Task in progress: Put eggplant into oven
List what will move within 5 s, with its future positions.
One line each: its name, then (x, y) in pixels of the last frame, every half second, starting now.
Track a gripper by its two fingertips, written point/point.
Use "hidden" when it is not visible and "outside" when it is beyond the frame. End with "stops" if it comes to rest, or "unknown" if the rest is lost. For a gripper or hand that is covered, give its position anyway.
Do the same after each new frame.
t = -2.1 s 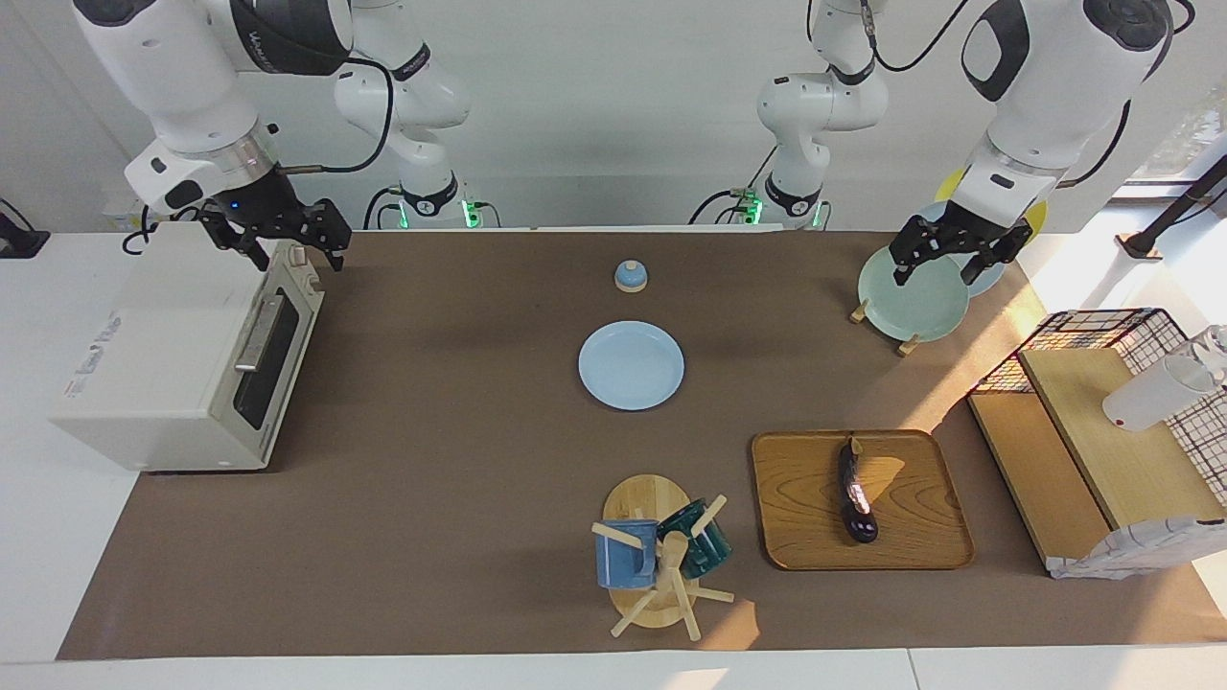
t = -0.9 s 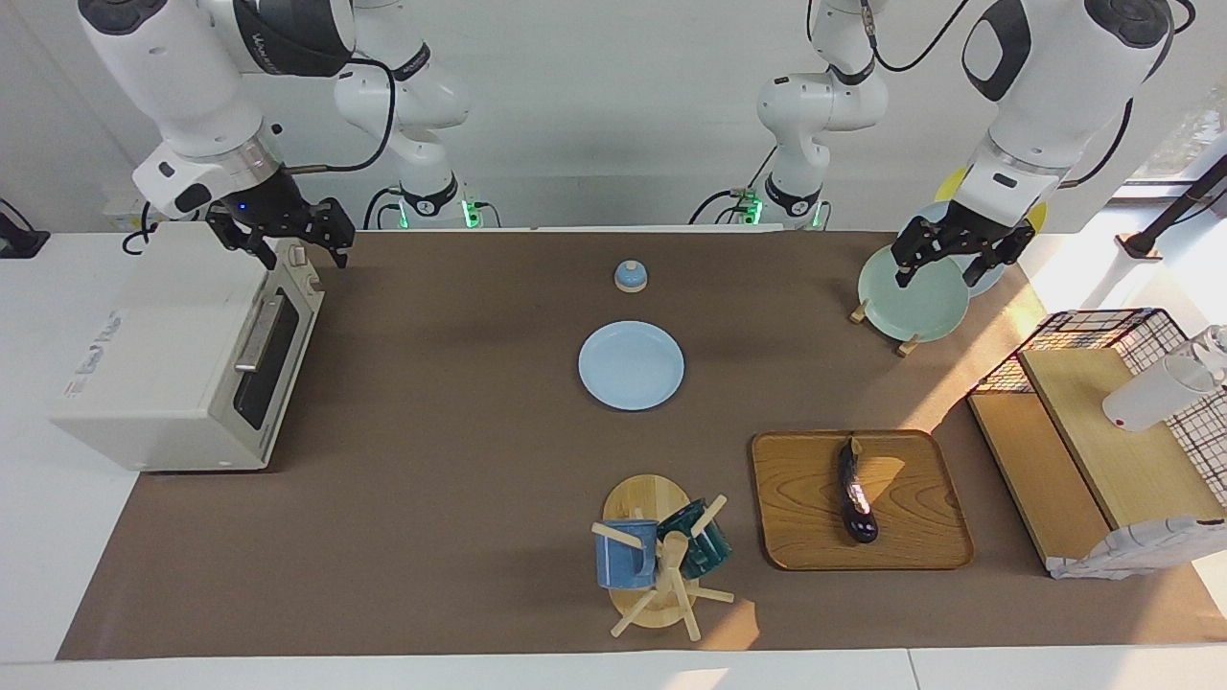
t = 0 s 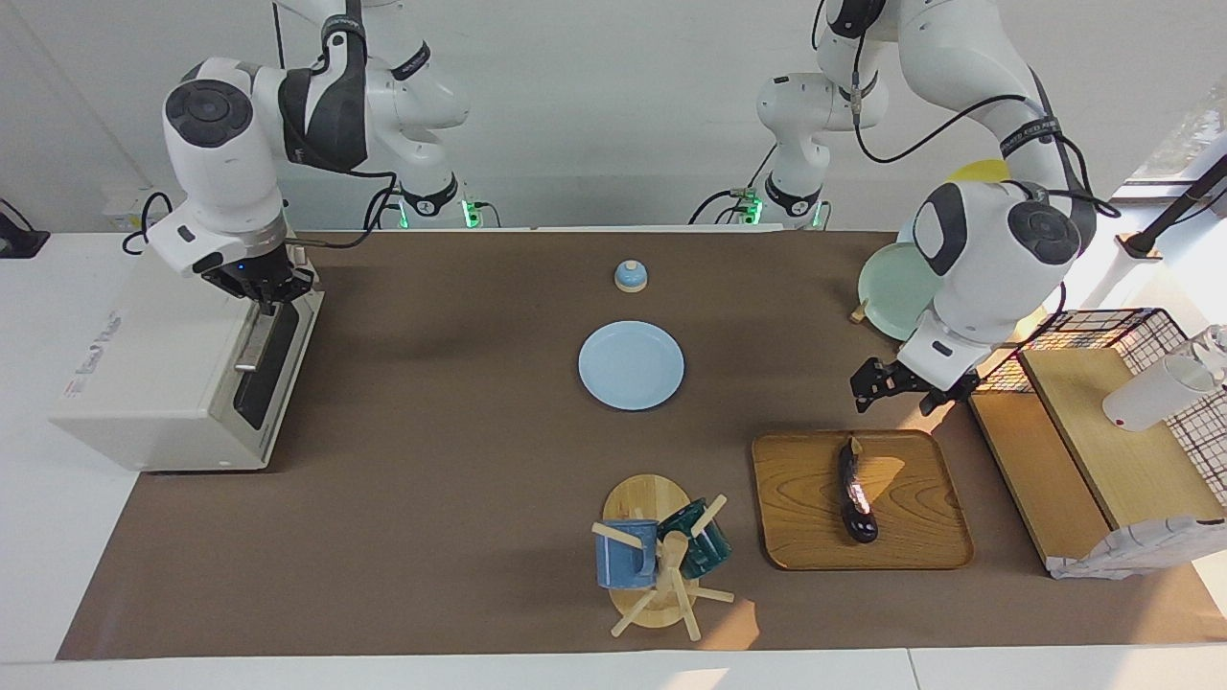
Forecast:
dark purple eggplant: (855, 493) (855, 493) (855, 493) (855, 493) (855, 493) (853, 489) (850, 456) (765, 392) (677, 369) (644, 355) (641, 366)
oven door with glass window: (272, 362) (272, 362) (272, 362) (274, 363) (285, 365) (306, 374) (322, 384) (330, 389) stops
robot's left gripper: (865, 408)/(924, 410) (839, 452)/(896, 461) (827, 472)/(883, 482) (827, 476)/(883, 488) (829, 479)/(875, 490) (841, 485)/(858, 489) (840, 451)/(857, 455) (753, 380)/(770, 382) (644, 360)/(659, 359) (627, 358)/(642, 357) (626, 368)/(642, 367)
robot's right gripper: (267, 310)/(268, 310) (249, 321)/(250, 321) (250, 324)/(251, 324) (257, 327)/(258, 327) (303, 336)/(304, 336) (363, 374)/(364, 374) (378, 387)/(378, 387) (390, 387)/(391, 387) (432, 384)/(445, 383) (414, 379)/(468, 374) (413, 376)/(469, 370)

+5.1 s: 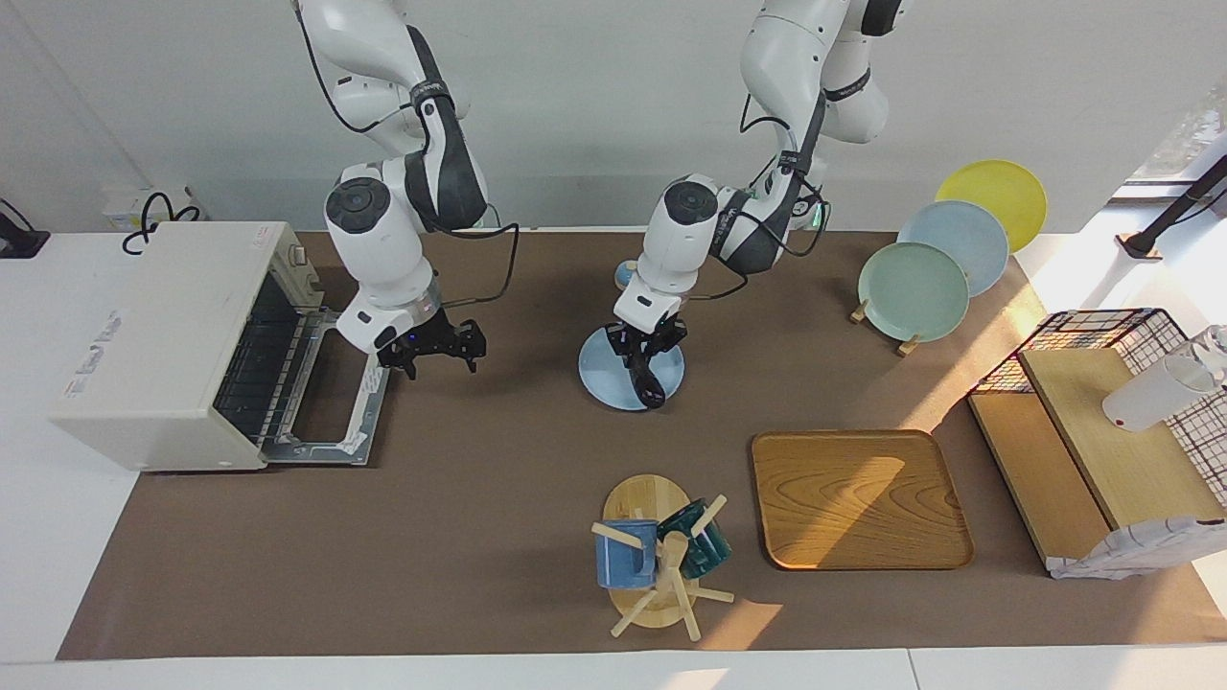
dark purple eggplant: (640, 368) (623, 368) (623, 368) (621, 368) (610, 369) (599, 369) (587, 370) (511, 367) (329, 350) (276, 353) (252, 360)
light blue plate: (631, 364) (631, 364) (631, 364) (631, 364) (620, 364) (608, 363) (596, 362) (525, 361) (345, 346) (293, 350) (271, 358)
robot's left gripper: (625, 369)/(647, 367) (679, 369)/(731, 365) (788, 383)/(842, 380) (874, 352)/(933, 351) (896, 314)/(956, 313) (878, 283)/(938, 284) (875, 270)/(936, 271) stops
robot's right gripper: (413, 374)/(469, 368) (418, 372)/(475, 365) (548, 344)/(604, 339) (660, 361)/(711, 361) (666, 370)/(707, 369) (667, 369)/(677, 368) (644, 360)/(646, 360) (539, 361)/(541, 361) (392, 334)/(394, 334) (324, 346)/(326, 346) (326, 349)/(330, 349)

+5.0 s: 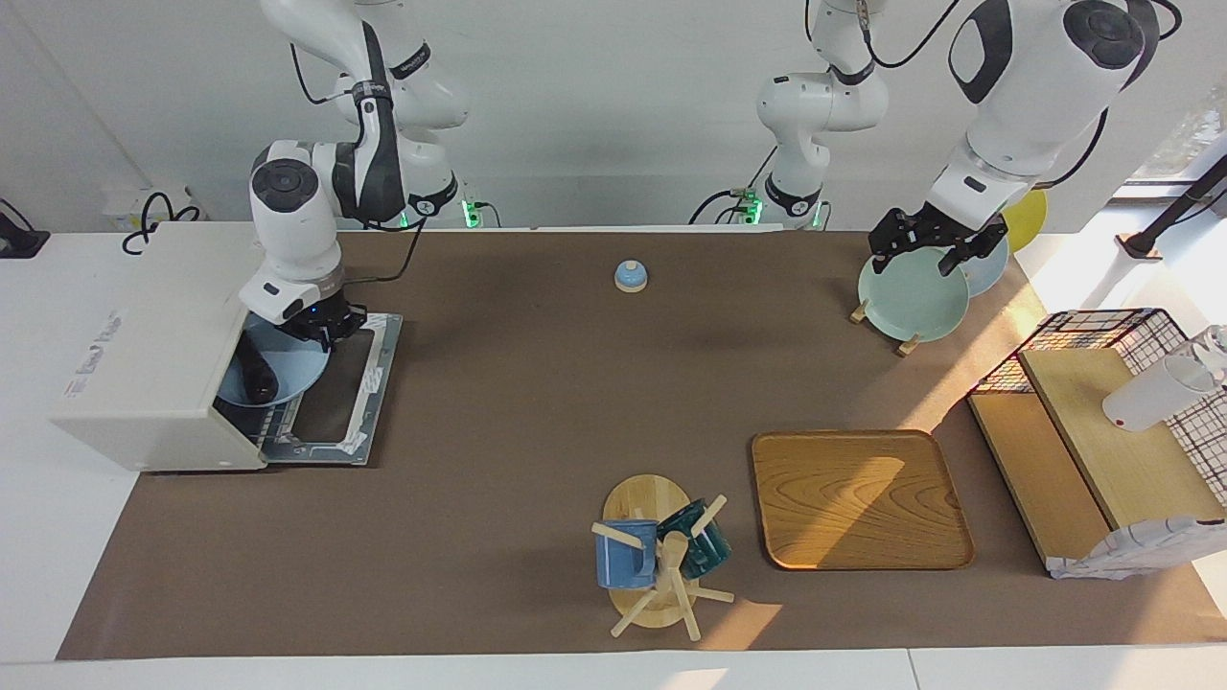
light blue plate: (270, 358) (272, 358) (272, 358) (272, 358) (272, 358) (271, 358) (258, 355) (229, 355) stops
oven door with glass window: (334, 389) (334, 389) (334, 389) (334, 389) (334, 389) (332, 388) (317, 380) (283, 366) (276, 363) stops
robot's right gripper: (325, 349)/(331, 349) (310, 347)/(334, 344) (416, 363)/(417, 363) (410, 378)/(410, 378) (399, 379)/(399, 379) (392, 379)/(392, 379) (372, 369)/(373, 369) (294, 341)/(294, 341) (270, 307)/(286, 306) (258, 291)/(325, 283) (285, 292)/(354, 285)

